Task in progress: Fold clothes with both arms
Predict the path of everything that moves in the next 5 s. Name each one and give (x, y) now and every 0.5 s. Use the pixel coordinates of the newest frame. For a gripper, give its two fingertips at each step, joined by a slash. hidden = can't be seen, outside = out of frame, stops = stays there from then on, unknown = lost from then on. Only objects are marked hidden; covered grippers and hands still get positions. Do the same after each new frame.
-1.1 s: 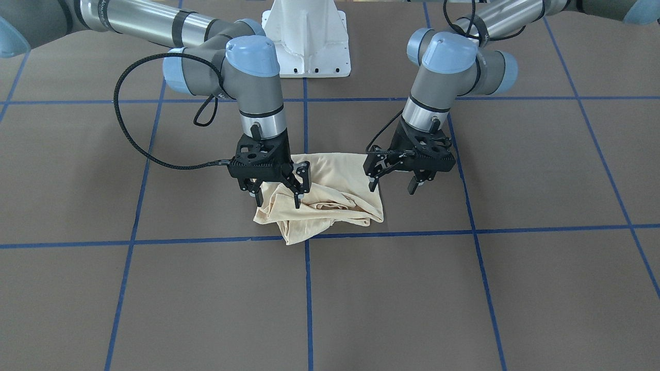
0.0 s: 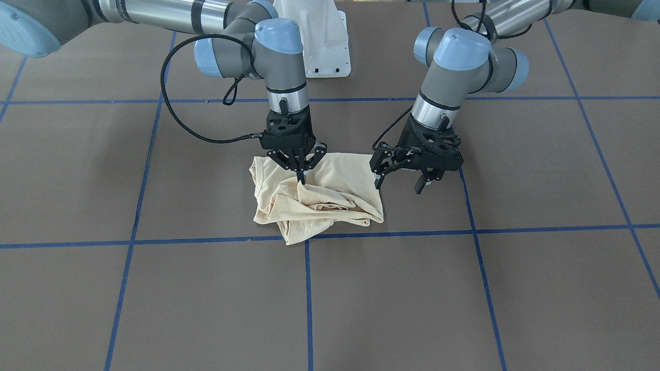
robot's left gripper: (415, 192)/(378, 187) (415, 192)/(377, 187) (414, 192)/(377, 187) (418, 193)/(381, 187) (487, 164)/(444, 154) (638, 134)/(582, 123) outside outside outside outside outside
robot's right gripper: (303, 184)/(301, 184) (283, 216)/(282, 216) (305, 247)/(292, 247) (314, 242)/(273, 243) (222, 204)/(175, 207) (49, 180)/outside outside outside outside outside outside

